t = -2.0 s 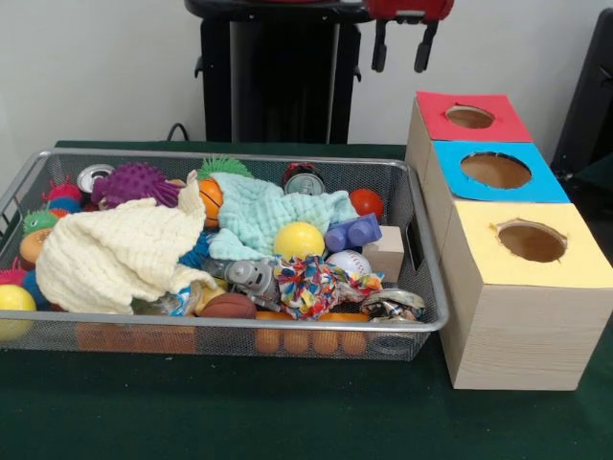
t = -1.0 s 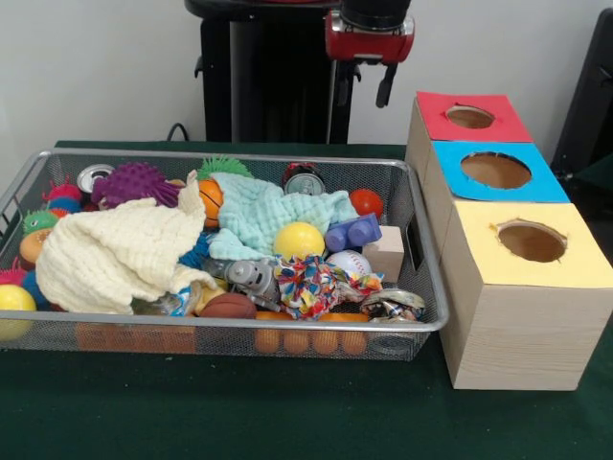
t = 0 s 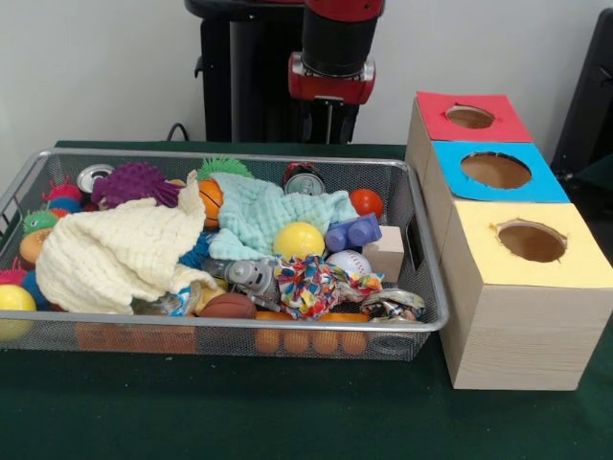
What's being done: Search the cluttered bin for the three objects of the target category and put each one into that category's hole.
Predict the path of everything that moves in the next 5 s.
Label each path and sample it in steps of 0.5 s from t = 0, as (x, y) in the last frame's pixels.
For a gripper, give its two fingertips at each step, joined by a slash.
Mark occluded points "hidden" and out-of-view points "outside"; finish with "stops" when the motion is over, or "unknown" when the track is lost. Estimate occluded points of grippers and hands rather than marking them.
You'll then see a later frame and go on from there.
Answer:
mint cloth: (271, 216) (271, 216) (271, 216) (271, 216) (273, 218) (275, 221) (277, 223) (279, 219) (292, 209) (300, 207) (311, 216)
small orange basketball: (205, 202) (205, 202) (205, 202) (205, 202) (209, 203) (213, 205) (216, 207) stops
yellow ball: (299, 245) (299, 245) (299, 245) (299, 245) (299, 245) (300, 247) (303, 249) (304, 249) (305, 248) (306, 248) (312, 251)
purple toy brick: (352, 233) (352, 233) (352, 233) (352, 233) (352, 233) (352, 233) (355, 232) (355, 232) (358, 234) (360, 237) (372, 241)
gripper: (332, 140)/(302, 138) (304, 146)/(274, 142) (294, 170)/(263, 166) (283, 191)/(252, 186) (282, 199)/(252, 195) (283, 219)/(253, 216) (269, 223)/(269, 223) (279, 208)/(279, 208) (301, 178)/(301, 178) (312, 171)/(312, 171) (332, 197)/(332, 197)

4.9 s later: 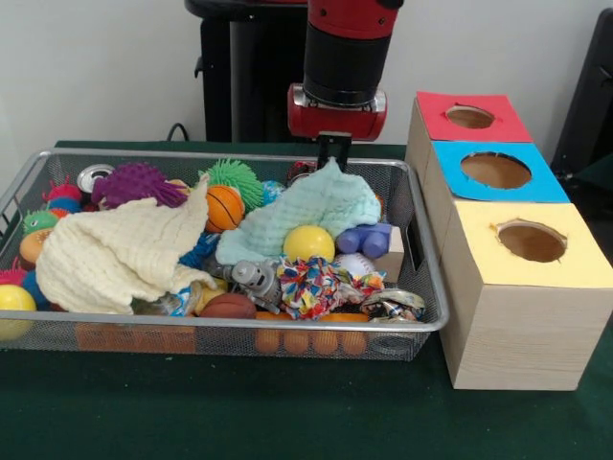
mint cloth: (306, 212) (330, 233) (358, 257) (360, 265) (355, 272) (348, 268) (342, 252) (338, 241) (339, 244) stops
yellow ball: (308, 249) (327, 257) hidden hidden hidden hidden hidden hidden hidden hidden hidden
purple toy brick: (365, 240) (398, 249) (400, 246) (400, 246) (397, 245) (392, 240) (391, 232) stops
gripper: (323, 185)/(323, 185) (350, 218)/(350, 218) (378, 245)/(378, 245) (385, 263)/(385, 263) (386, 286)/(386, 286) (383, 278)/(348, 280) (368, 252)/(334, 252) (353, 227)/(320, 228) (361, 210)/(327, 210) (366, 201)/(332, 202) (350, 204)/(316, 204)

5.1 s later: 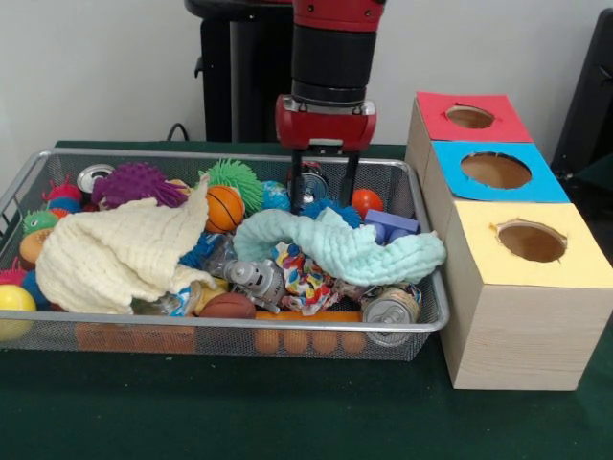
small orange basketball: (220, 208) (220, 208) (220, 208) (220, 208) (220, 208) (220, 208) (220, 208) (220, 211) (213, 216) (209, 219) (202, 226)
clear plastic bottle: (220, 255) (220, 255) (220, 255) (220, 255) (220, 255) (220, 255) (220, 255) (219, 255) (213, 256) (206, 256) (192, 258)
green spiky toy: (233, 186) (233, 186) (233, 186) (233, 186) (233, 186) (231, 186) (227, 187) (220, 192) (223, 199) (224, 202) (226, 205)
cream cloth: (123, 253) (123, 253) (123, 253) (123, 253) (123, 253) (123, 253) (122, 253) (121, 253) (116, 255) (113, 256) (107, 257)
gripper: (321, 205)/(286, 204) (299, 196)/(265, 195) (307, 184)/(276, 184) (304, 195)/(274, 196) (298, 199)/(268, 200) (295, 198)/(265, 199) (275, 205)/(244, 205) (259, 224)/(228, 226) (257, 225)/(227, 229) (257, 229)/(227, 233) (258, 233)/(228, 240)

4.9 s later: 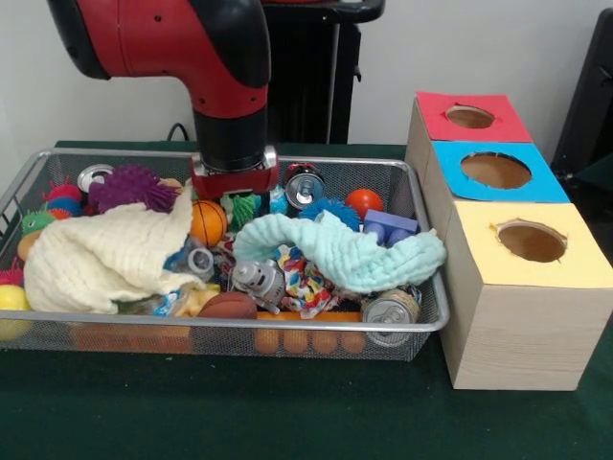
small orange basketball: (203, 223) (197, 235) (212, 246) (216, 229) (218, 221) (218, 221) (218, 221) (218, 221) (218, 222) (218, 228) (215, 228)
clear plastic bottle: (194, 258) (182, 259) (183, 259) (204, 257) (213, 257) (214, 257) (214, 257) (214, 257) (214, 258) (214, 265) (216, 269)
green spiky toy: (226, 205) (227, 207) (217, 193) (222, 193) (224, 194) (219, 193) (213, 191) (211, 189) (212, 192) (216, 196) (215, 196)
blue globe ball: (269, 201) (269, 202) hidden (268, 201) (267, 201) (261, 202) stops
gripper: (256, 231)/(226, 236) (265, 238)/(235, 248) (294, 263)/(264, 275) (294, 224)/(265, 233) (313, 196)/(284, 199) (297, 197)/(267, 199) (266, 191)/(236, 191) (250, 197)/(219, 196) (251, 205)/(220, 204) (246, 215)/(214, 213) (236, 215)/(204, 212)

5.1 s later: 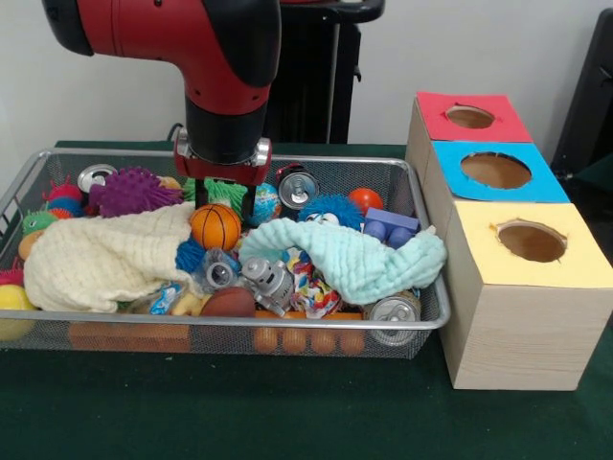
small orange basketball: (215, 227) (215, 227) (209, 227) (203, 227) (200, 224) (203, 220) (234, 215) (248, 210) stops
gripper: (236, 215)/(203, 212) (234, 215)/(201, 212) (226, 218)/(192, 214) (218, 218)/(184, 214) (213, 208)/(178, 204) (188, 197)/(152, 191) (160, 200)/(123, 193) (155, 204)/(118, 197) (161, 207)/(123, 199) (198, 217)/(161, 211) (219, 234)/(182, 229)

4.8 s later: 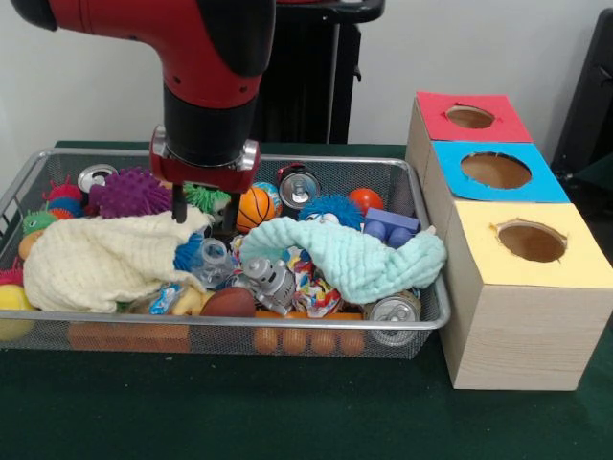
mint cloth: (344, 258) (344, 258) (344, 258) (344, 258) (344, 258) (345, 257) (354, 252) stops
small orange basketball: (251, 209) (251, 209) (250, 209) (249, 209) (249, 209) (251, 207) (250, 187) (250, 171) (252, 190) (253, 205) (253, 205)
clear plastic bottle: (213, 263) (213, 263) (211, 264) (213, 266) (214, 267) (220, 263) (253, 228) (247, 218) (232, 228) stops
gripper: (217, 227)/(180, 223) (219, 248)/(183, 244) (220, 260)/(185, 256) (224, 268)/(188, 264) (220, 273)/(196, 271) (224, 270)/(200, 268) (267, 222)/(244, 220) (299, 178)/(286, 177) (325, 170)/(325, 170) (342, 167)/(342, 167) (343, 156)/(343, 156)

